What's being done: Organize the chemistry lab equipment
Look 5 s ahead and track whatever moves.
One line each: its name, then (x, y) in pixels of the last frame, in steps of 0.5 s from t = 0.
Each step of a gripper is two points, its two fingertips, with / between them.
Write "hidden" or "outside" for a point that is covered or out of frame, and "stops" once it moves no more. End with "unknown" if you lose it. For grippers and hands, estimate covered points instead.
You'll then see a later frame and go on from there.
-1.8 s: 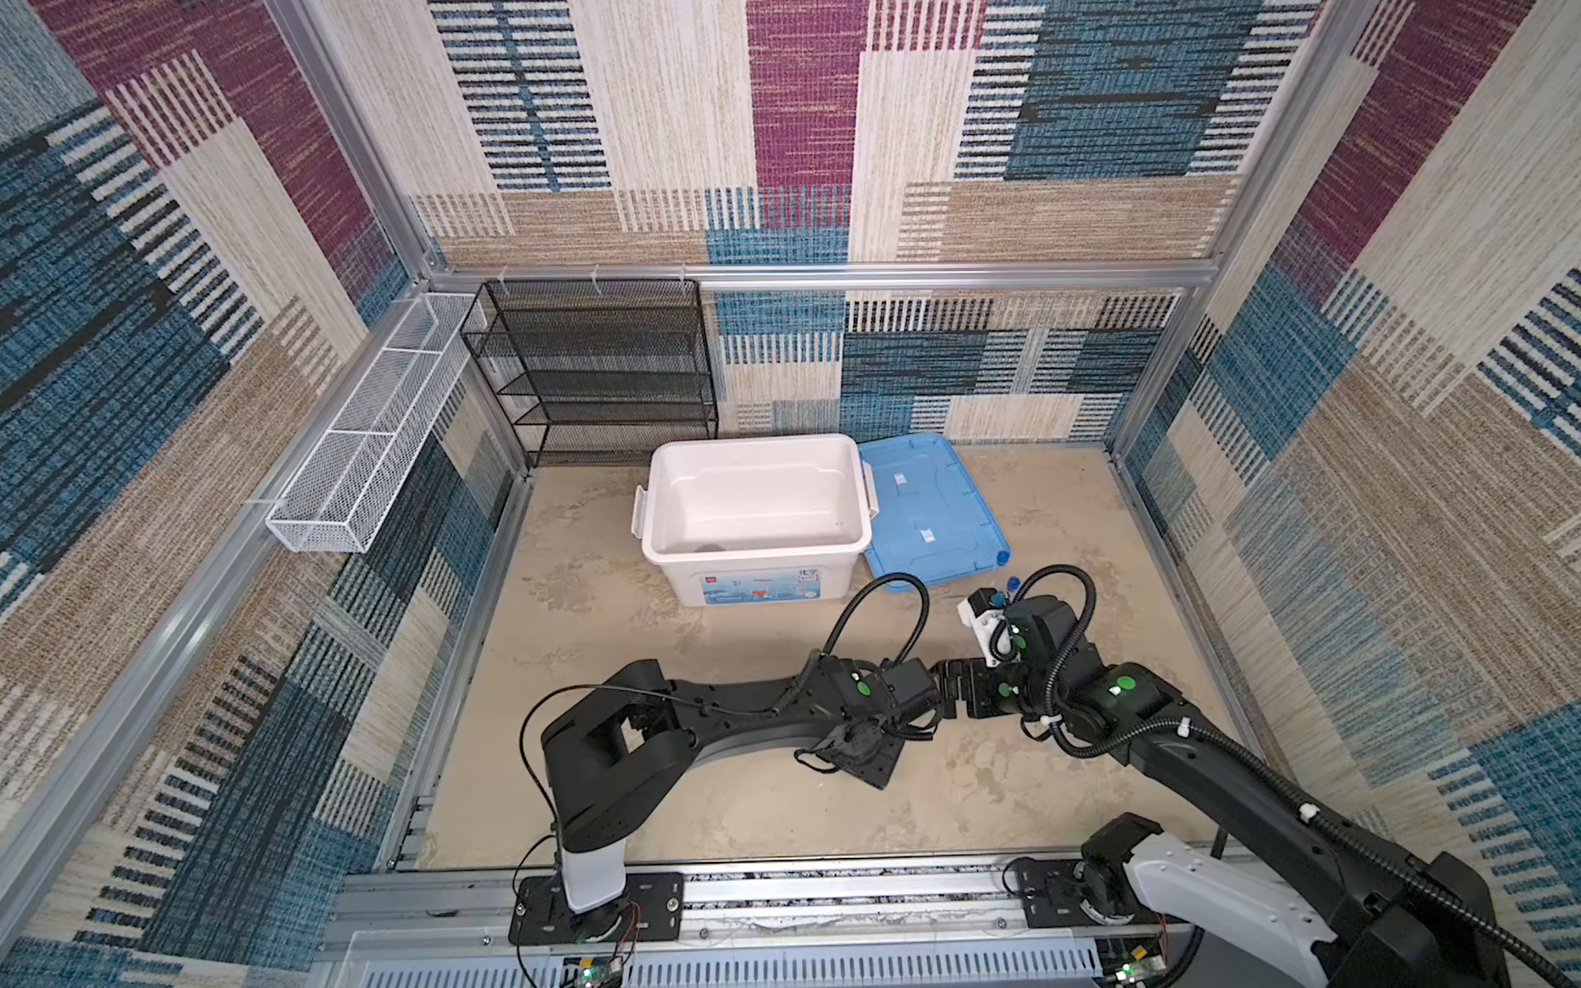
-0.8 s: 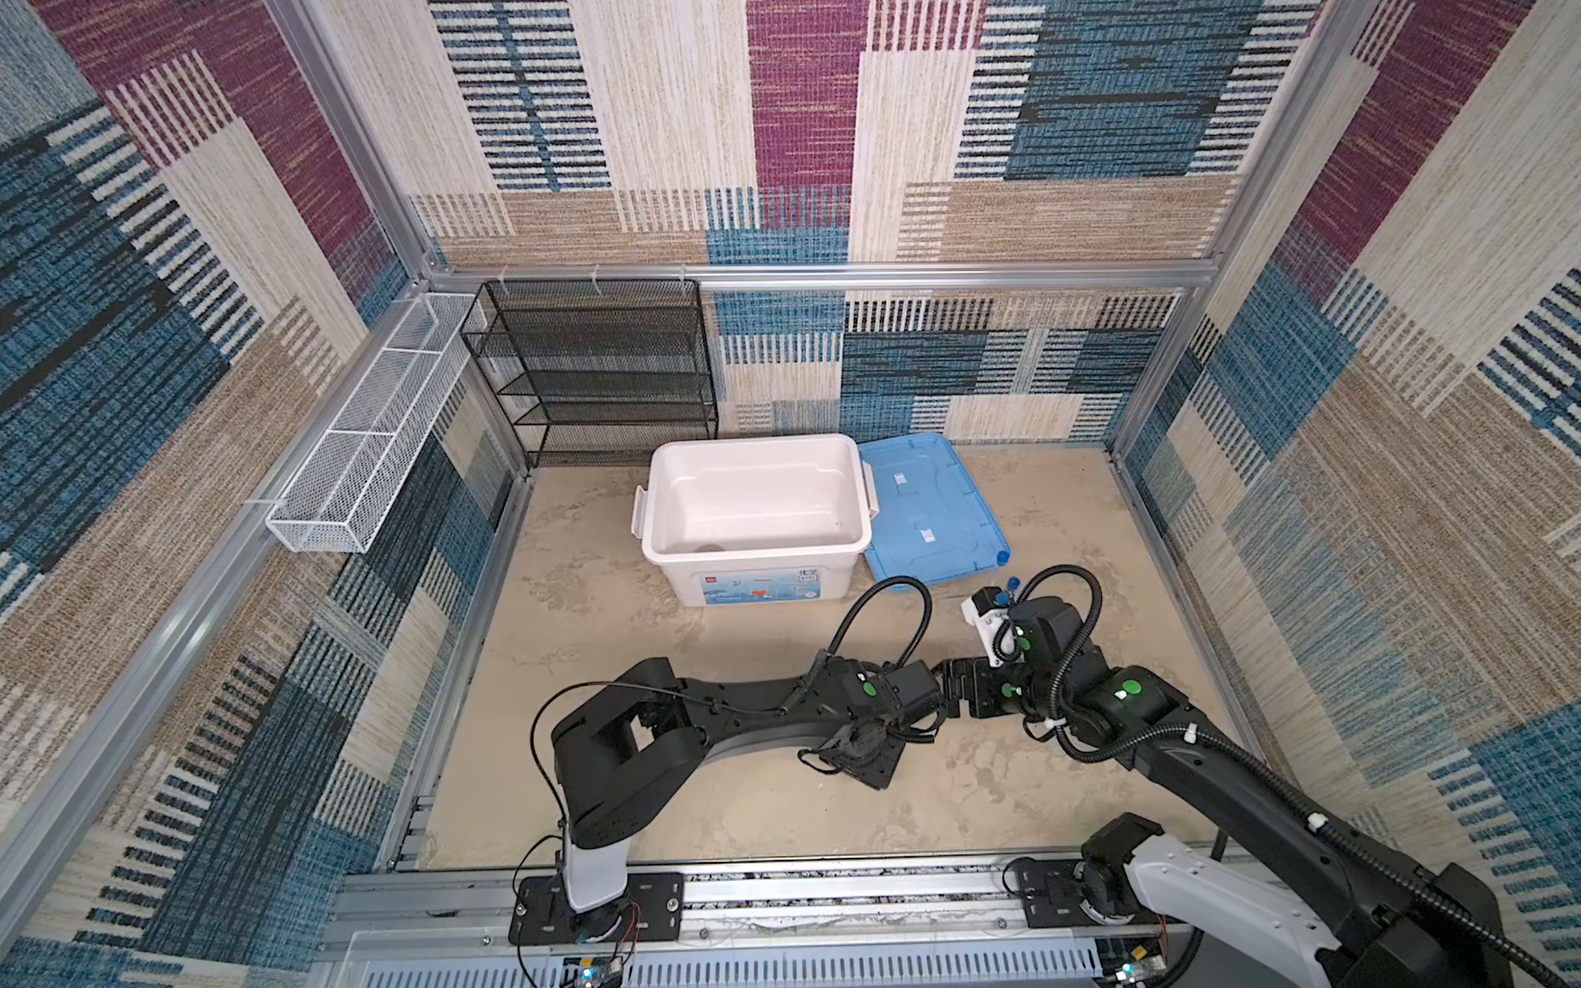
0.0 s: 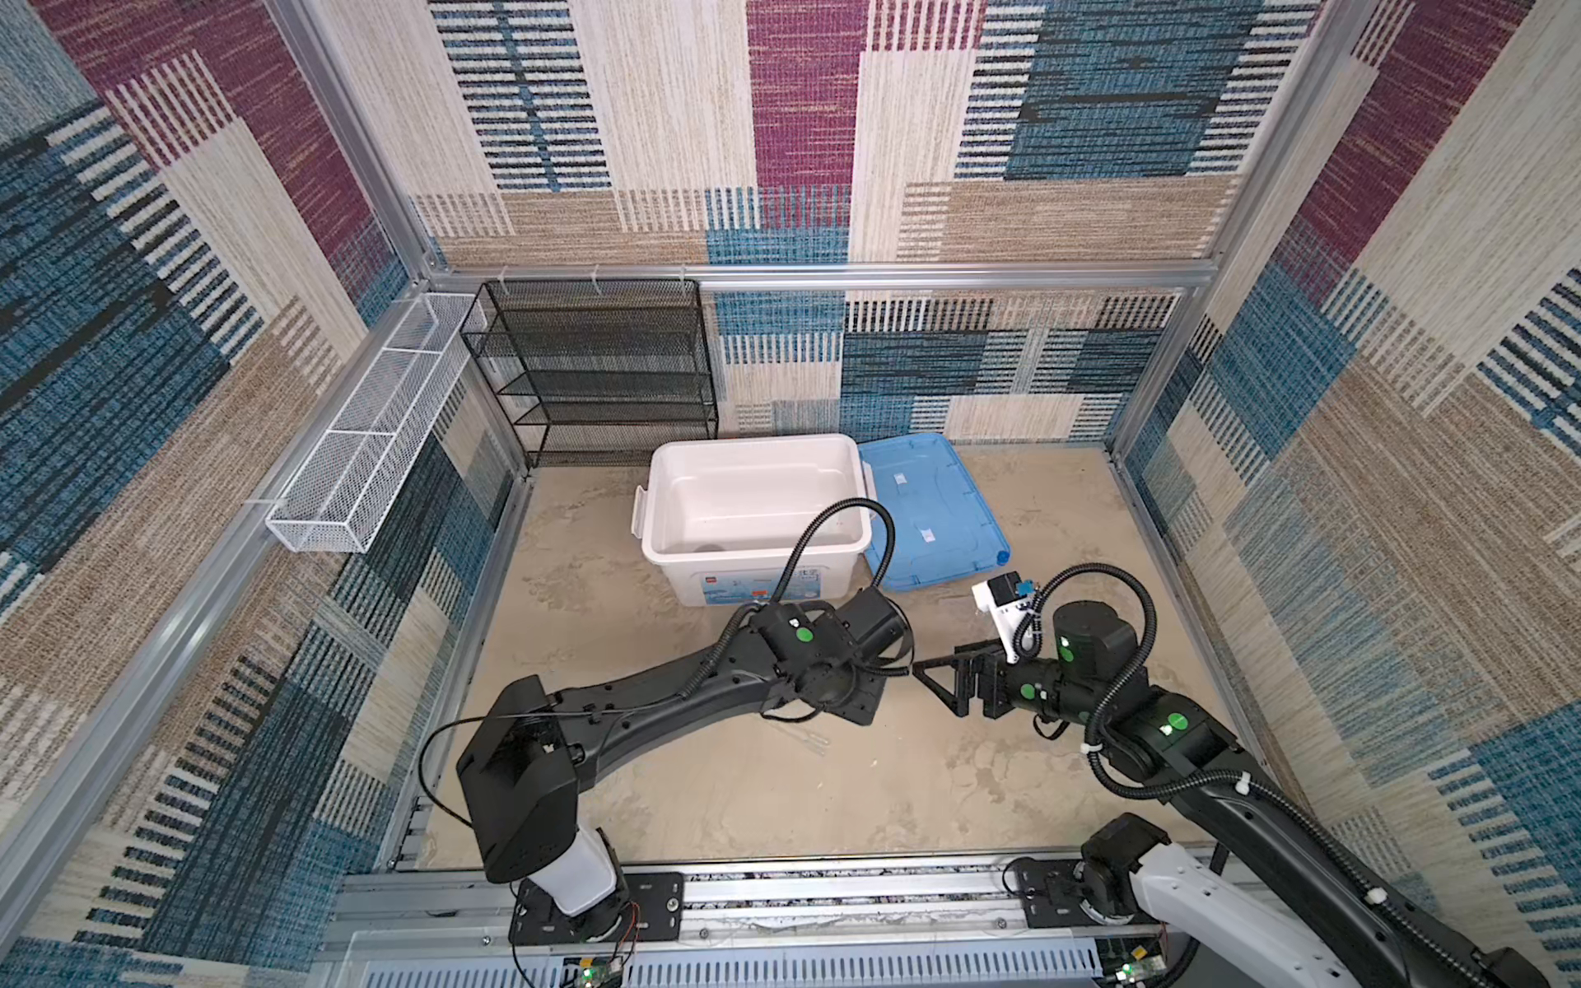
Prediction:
robot's left gripper: (840, 689)/(868, 700) (795, 572)/(825, 579) (761, 498)/(789, 501) (741, 492)/(766, 493) (741, 505)/(765, 506) (745, 516)/(768, 517) (746, 532)/(768, 534) (751, 544)/(774, 545) stops
robot's right gripper: (914, 669)/(953, 654) (889, 581)/(932, 566) (861, 507)/(907, 497) (823, 480)/(869, 470) (804, 489)/(849, 478) (792, 504)/(834, 490) stops

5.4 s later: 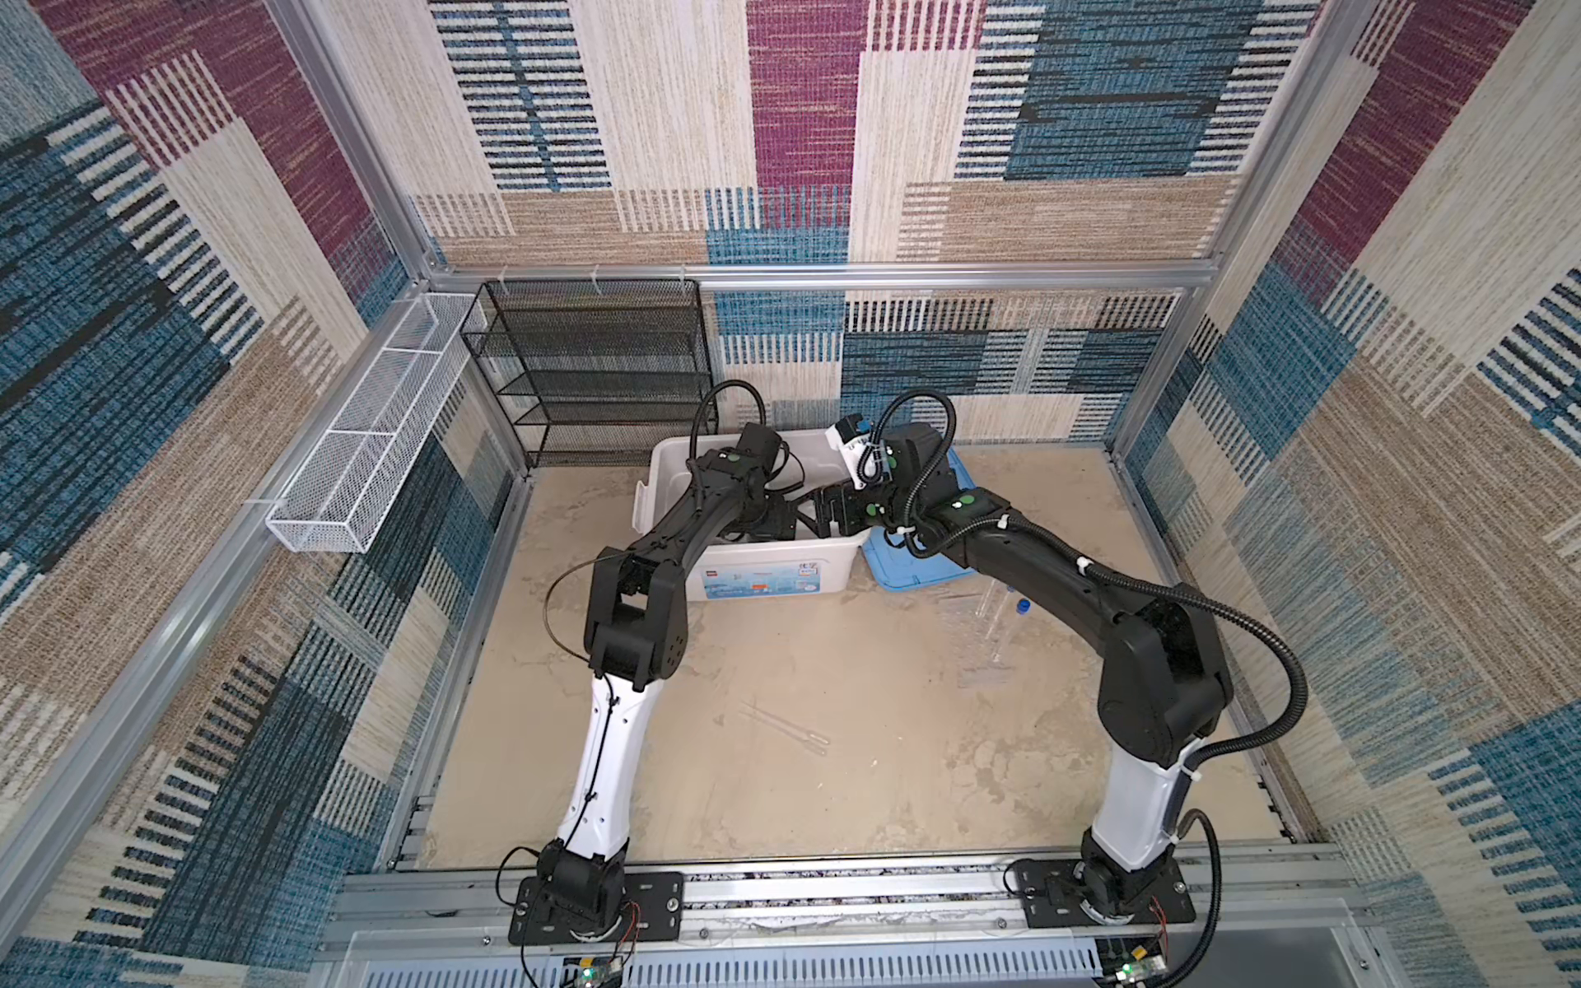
robot's left gripper: (733, 529)/(787, 532) (728, 496)/(786, 498) (724, 480)/(788, 477) (738, 585)/(798, 577) (747, 710)/(793, 688) (778, 759)/(806, 733) (788, 765)/(811, 742) (800, 767)/(816, 751) stops
robot's right gripper: (790, 507)/(831, 492) (797, 497)/(839, 480) (834, 509)/(881, 487) (862, 573)/(908, 547) (865, 630)/(904, 601) (859, 669)/(898, 642) stops

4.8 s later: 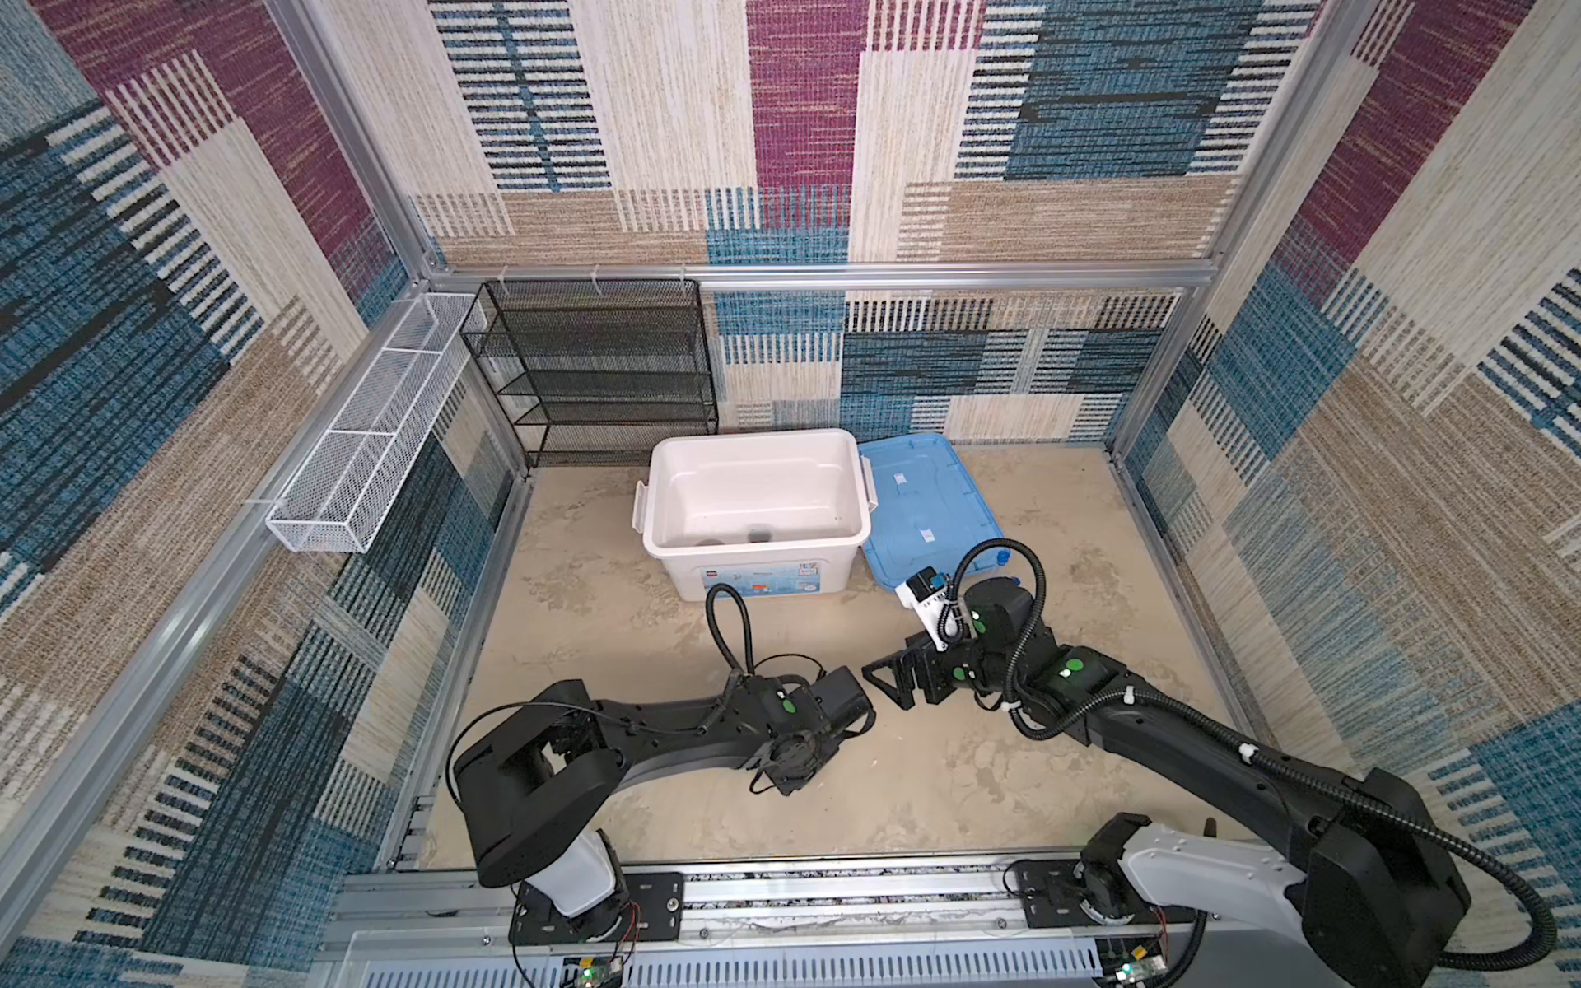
robot's left gripper: (801, 766)/(817, 751) (803, 760)/(820, 743) (804, 764)/(814, 753) (794, 762)/(797, 758) (757, 715)/(761, 711) (759, 592)/(761, 591) (824, 514)/(825, 514) (848, 500)/(849, 500) (841, 534)/(843, 534) (837, 551)/(838, 551) (834, 568)/(836, 567)
robot's right gripper: (864, 673)/(905, 645) (863, 674)/(905, 646) (863, 674)/(905, 647) (851, 693)/(884, 664) (835, 664)/(870, 631) (819, 572)/(862, 542) (849, 506)/(900, 487) (859, 495)/(908, 484) (854, 501)/(901, 489) stops

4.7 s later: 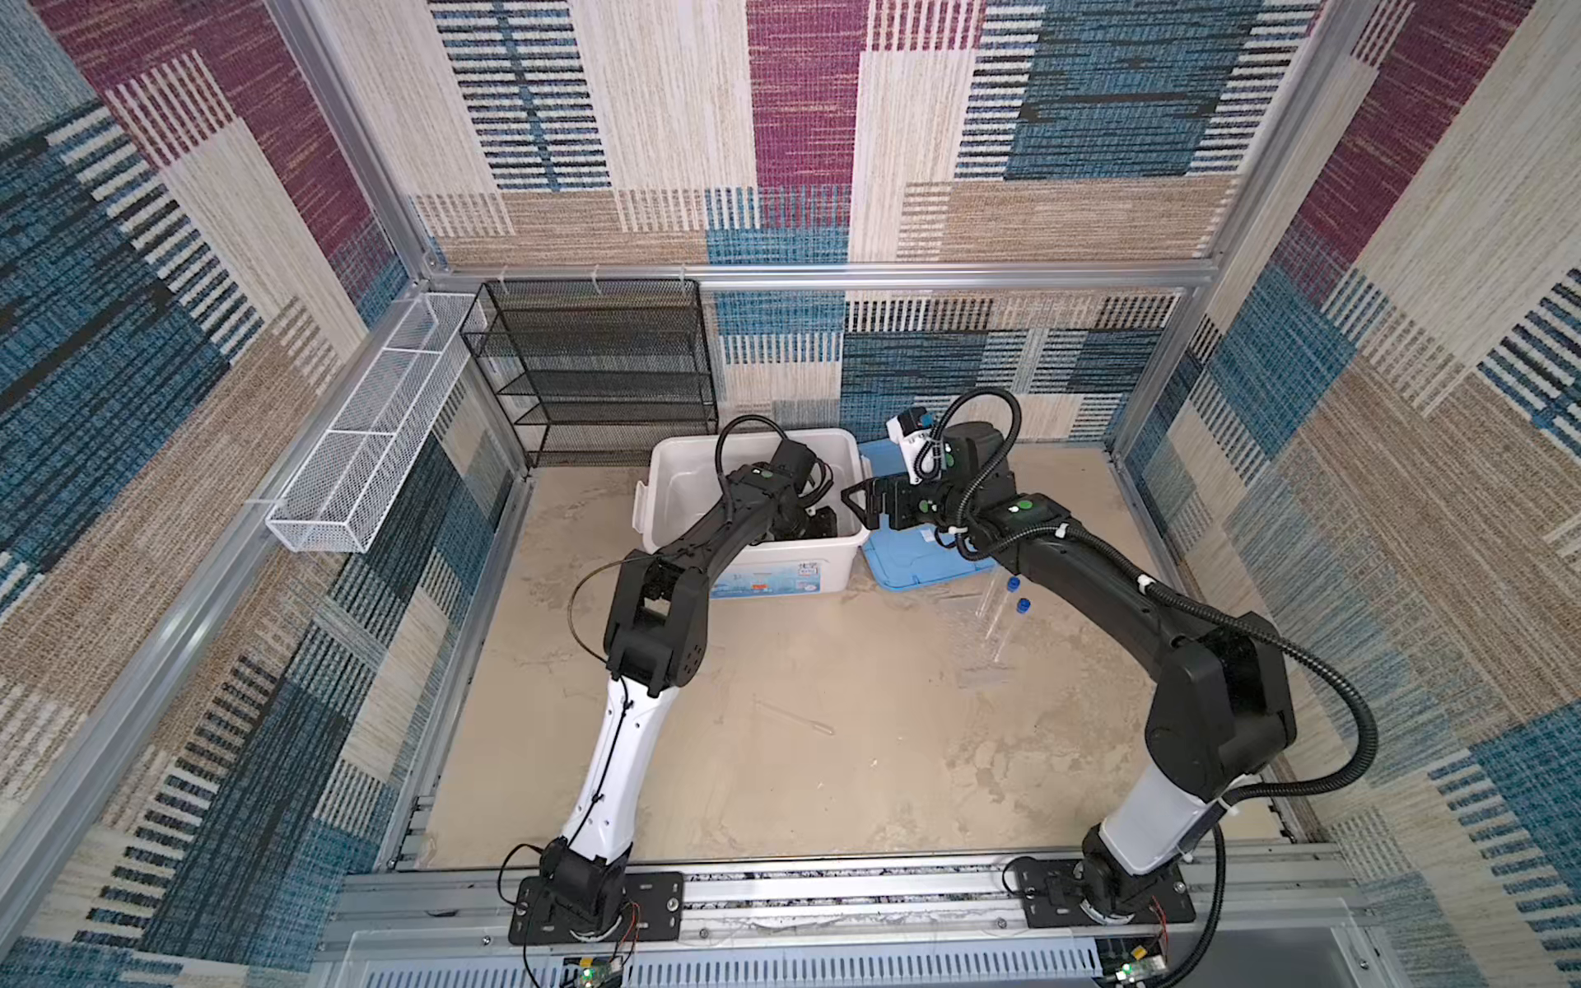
robot's left gripper: (835, 558)/(836, 558) (832, 571)/(836, 570) (819, 569)/(832, 565) (797, 536)/(840, 525) (763, 528)/(821, 514) (745, 642)/(802, 623) (763, 738)/(797, 707) (794, 748)/(810, 724) (814, 744)/(825, 726) stops
robot's right gripper: (843, 495)/(890, 485) (842, 502)/(889, 492) (841, 502)/(889, 492) (848, 487)/(897, 475) (876, 500)/(926, 477) (880, 568)/(926, 543) (865, 627)/(910, 598) (863, 660)/(902, 628) (859, 682)/(895, 651) stops

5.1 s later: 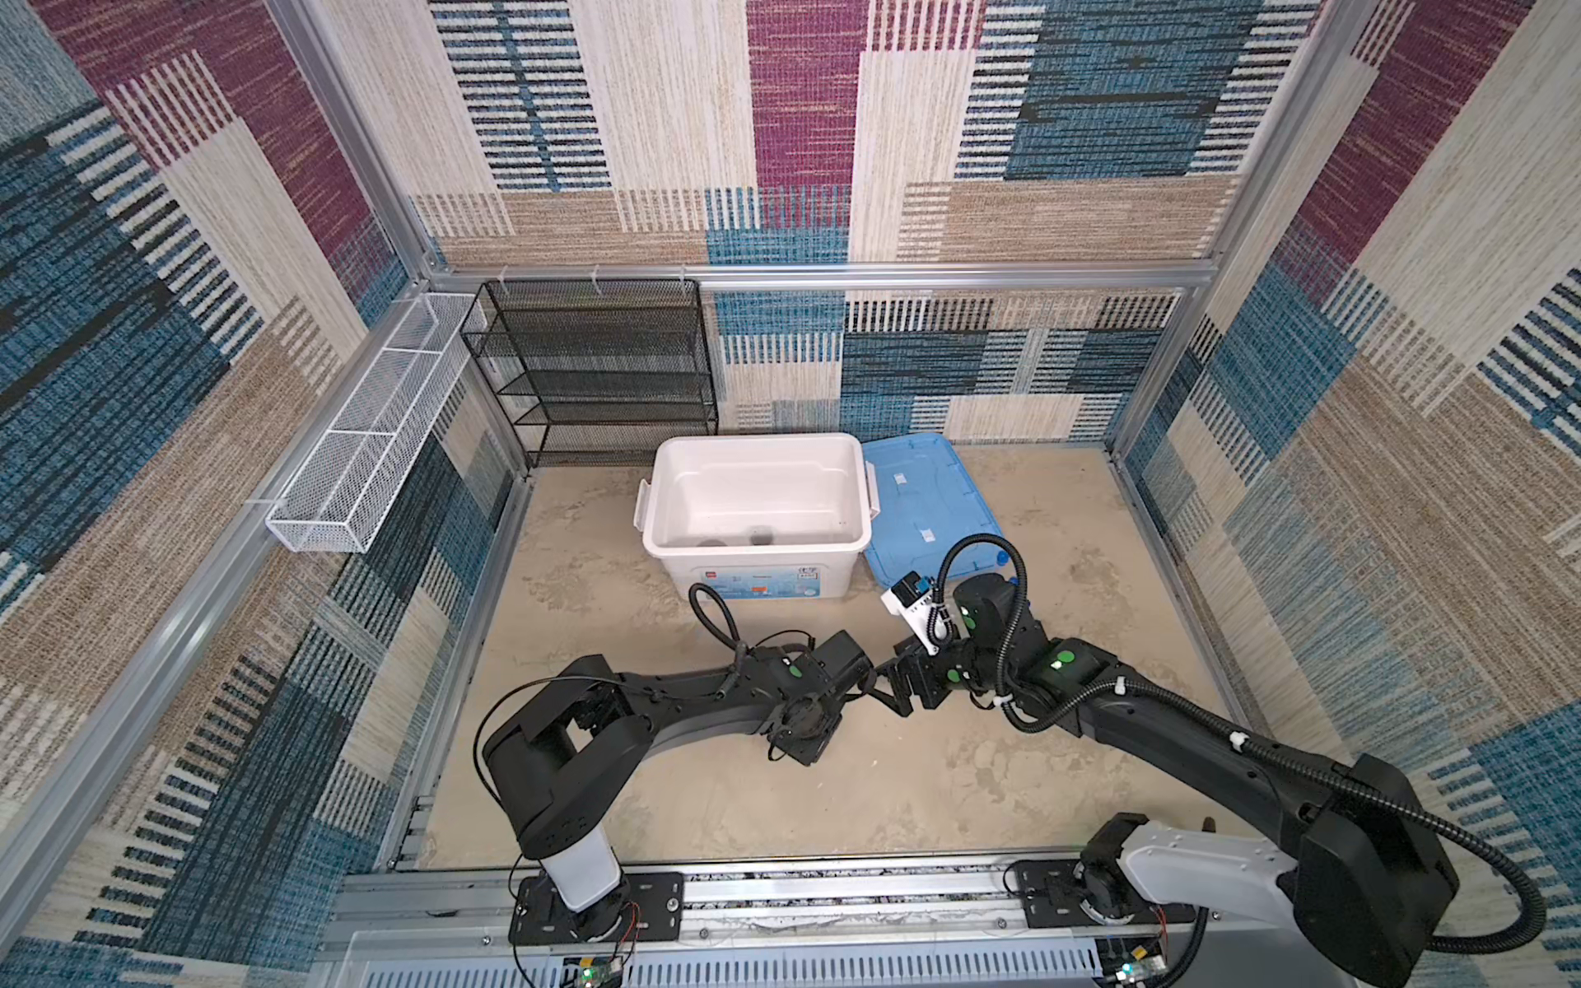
robot's left gripper: (818, 736)/(823, 728) (816, 731)/(818, 730) (767, 689)/(768, 688) (722, 587)/(723, 586) (765, 509)/(767, 508) (811, 494)/(813, 494) (827, 521)/(828, 521) (834, 545)/(835, 545) (831, 562)/(834, 561) (822, 561)/(835, 559) (794, 519)/(850, 509)
robot's right gripper: (858, 684)/(894, 653) (858, 684)/(894, 653) (850, 675)/(873, 634) (820, 547)/(859, 509) (826, 477)/(873, 453) (836, 484)/(884, 468) (849, 489)/(901, 472) (853, 500)/(904, 480) (850, 502)/(901, 481) (848, 501)/(898, 479) (858, 470)/(913, 447)

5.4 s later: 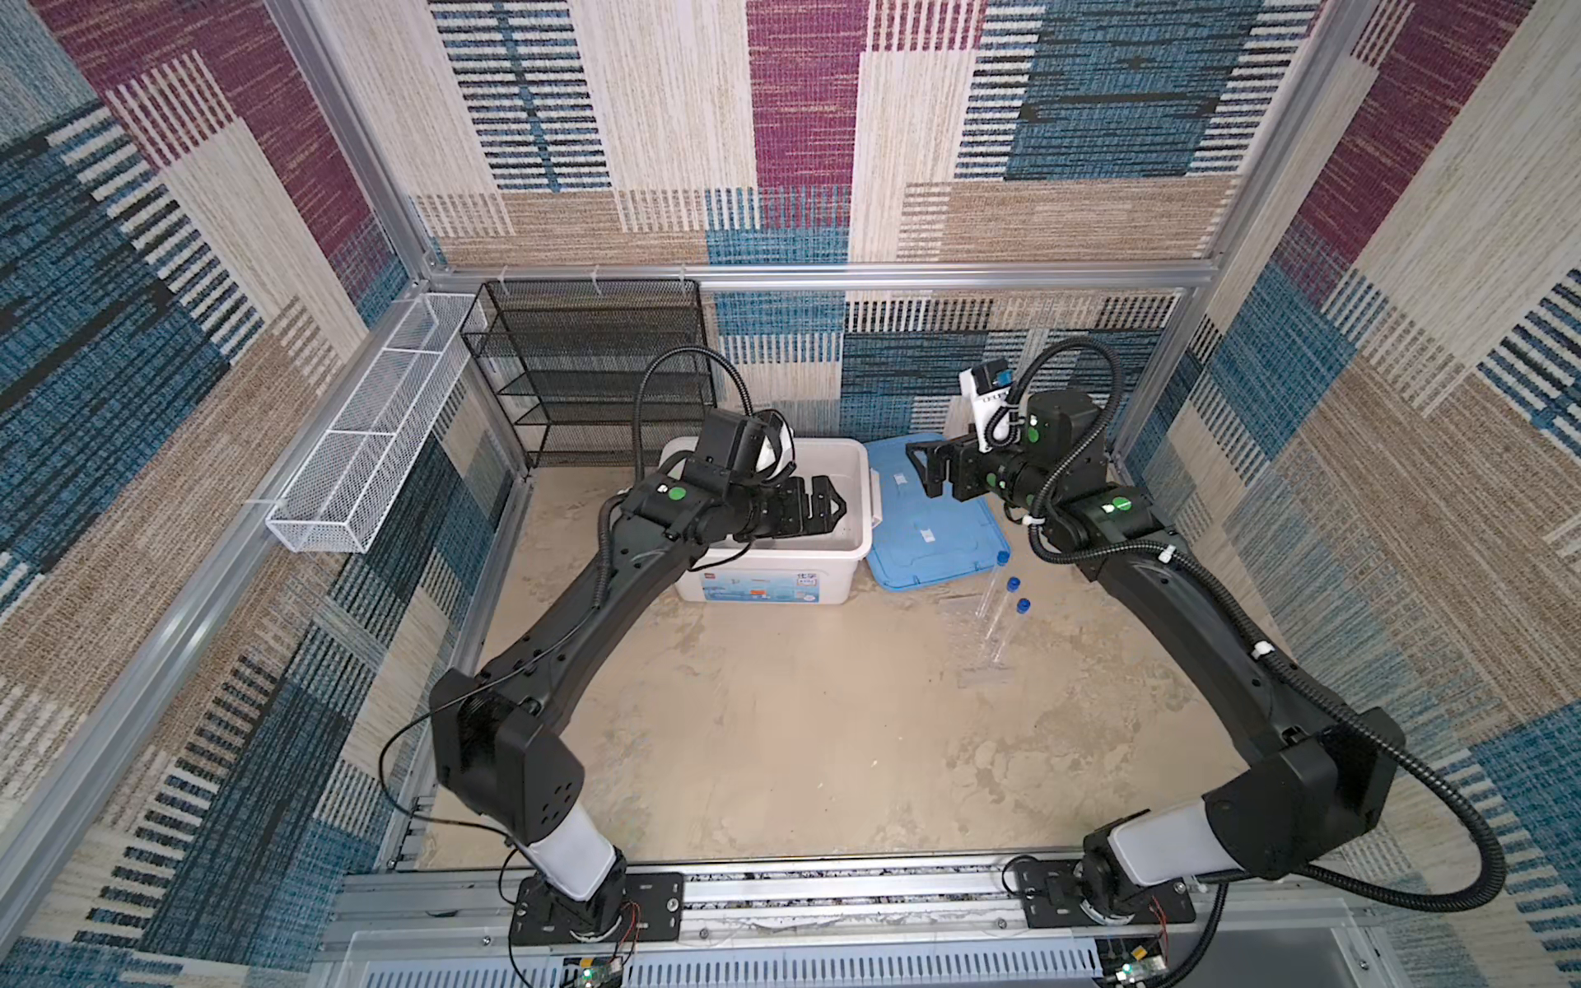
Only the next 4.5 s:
blue plastic lid: (929, 509) (929, 509) (929, 509) (929, 509) (929, 509) (925, 503) (933, 509) (940, 491) (955, 464) (978, 415)
robot's left gripper: (785, 516)/(843, 508) (803, 557)/(853, 551) (854, 583)/(904, 574) (867, 601)/(918, 592) (871, 602)/(921, 593) (869, 605)/(919, 594) (865, 608)/(914, 596) (863, 604)/(908, 591) (861, 594)/(907, 582) (850, 553)/(903, 552)
robot's right gripper: (910, 447)/(971, 429) (987, 460)/(1044, 465) (996, 510)/(1037, 520) (997, 532)/(1018, 536) (999, 537)/(1008, 538) (999, 538)/(1002, 538) (1006, 551)/(1008, 552) (1017, 531)/(1019, 531) (1036, 509)/(1039, 509) (1065, 475)/(1068, 475)

